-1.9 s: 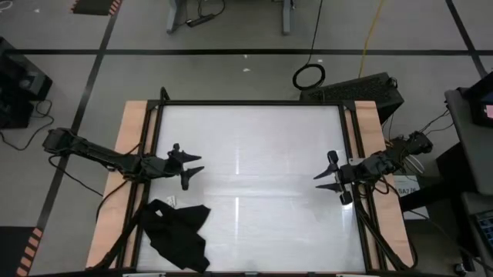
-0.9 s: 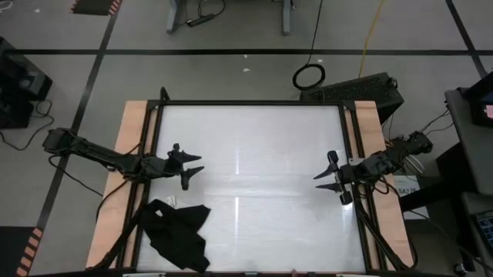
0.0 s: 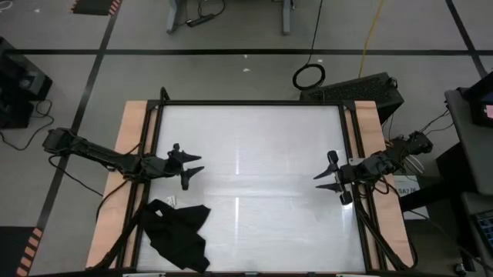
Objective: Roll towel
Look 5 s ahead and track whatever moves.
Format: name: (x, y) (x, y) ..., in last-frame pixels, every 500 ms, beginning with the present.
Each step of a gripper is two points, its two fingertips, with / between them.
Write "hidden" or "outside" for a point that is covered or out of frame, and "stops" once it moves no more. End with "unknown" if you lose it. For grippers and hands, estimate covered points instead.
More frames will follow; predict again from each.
robot's left gripper: (202, 158)/(204, 168) (202, 158)/(204, 168) (202, 158)/(204, 168) (202, 158)/(204, 168) (202, 158)/(204, 168) (202, 158)/(204, 168) (202, 158)/(204, 168) (202, 158)/(205, 168) (202, 158)/(205, 167) (203, 155)/(206, 165) (200, 147)/(202, 156)

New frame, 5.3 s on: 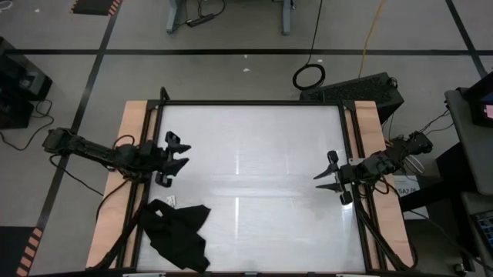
black towel: (176, 233) (176, 233) (176, 233) (177, 233) (186, 230) (232, 208) (281, 170) stops
robot's left gripper: (191, 147)/(189, 159) (212, 157)/(211, 170) (213, 197)/(210, 208) (207, 205)/(205, 216) (209, 210)/(208, 211) (250, 182)/(250, 183) (268, 125)/(268, 125) (263, 124)/(263, 124) (263, 112)/(263, 112) (265, 113)/(265, 114) (261, 115)/(261, 116)
robot's right gripper: (316, 186)/(314, 179) (316, 186)/(314, 179) (316, 186)/(314, 179) (316, 186)/(314, 179) (316, 186)/(314, 179) (316, 182)/(314, 175) (314, 184)/(312, 176) (309, 196)/(305, 183) (298, 199)/(296, 188) (284, 200)/(282, 189) (282, 192)/(281, 188)

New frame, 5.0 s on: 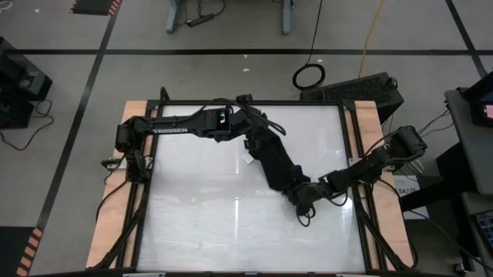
black towel: (280, 168) (277, 168) (263, 161) (274, 139) (272, 160) (270, 180) (269, 189) stops
robot's left gripper: (261, 115)/(261, 116) (250, 115)/(250, 115) (228, 105)/(229, 105) (218, 83)/(218, 84) (224, 147)/(224, 148) (219, 180)/(219, 181) (215, 191)/(213, 198) (236, 186)/(235, 196) (249, 180)/(248, 191) (253, 199)/(251, 209) (255, 206)/(253, 216)
robot's right gripper: (282, 192)/(281, 188) (277, 195)/(277, 195) (311, 169)/(311, 169) (334, 125)/(334, 125) (323, 194)/(323, 194) (300, 237)/(300, 237) (302, 251)/(296, 243) (292, 221)/(289, 212) (282, 197)/(281, 189) (282, 182)/(282, 175) (280, 178)/(280, 172)

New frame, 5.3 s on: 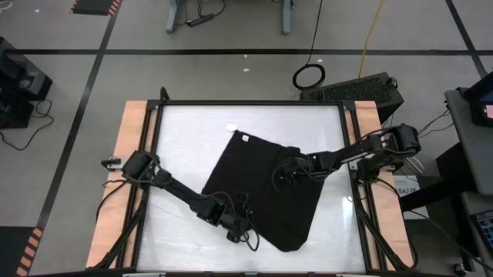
black towel: (266, 189) (263, 189) (261, 189) (260, 190) (262, 189) (265, 187) (267, 183) (264, 175) (260, 183) (260, 192) (260, 192)
robot's left gripper: (254, 211)/(252, 221) (251, 218)/(248, 227) (249, 224)/(246, 233) (250, 227)/(247, 236) (242, 207)/(241, 215) (243, 191)/(242, 200) (246, 183)/(245, 192) (238, 173)/(236, 181) (230, 168)/(226, 176) (230, 164)/(228, 172) (236, 177)/(234, 187)
robot's right gripper: (279, 174)/(280, 168) (278, 170)/(279, 164) (279, 166)/(281, 161) (281, 165)/(283, 160) (282, 162)/(284, 156) (287, 179)/(287, 173) (296, 199)/(295, 192) (298, 212)/(298, 205) (284, 235)/(282, 229) (285, 238)/(283, 231) (290, 220)/(288, 213)

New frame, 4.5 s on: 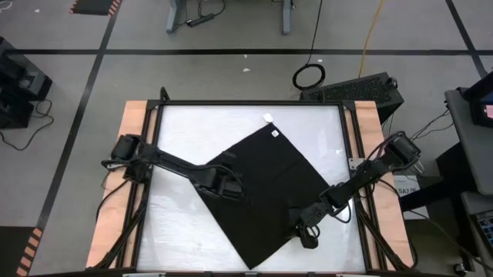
robot's left gripper: (230, 164)/(228, 172) (236, 177)/(234, 187) (247, 215)/(244, 226) (255, 238)/(250, 249) (235, 217)/(232, 227) (218, 203)/(214, 212) (219, 193)/(215, 203) (220, 224)/(217, 234) (210, 234)/(207, 245) (209, 235)/(206, 246) (207, 235)/(207, 236)
robot's right gripper: (285, 238)/(283, 231) (290, 220)/(288, 213) (296, 201)/(295, 194) (308, 214)/(306, 207) (310, 208)/(310, 202) (298, 232)/(297, 226) (291, 233)/(289, 226) (305, 234)/(302, 227) (313, 236)/(311, 228) (313, 236)/(312, 228) (311, 234)/(311, 232)

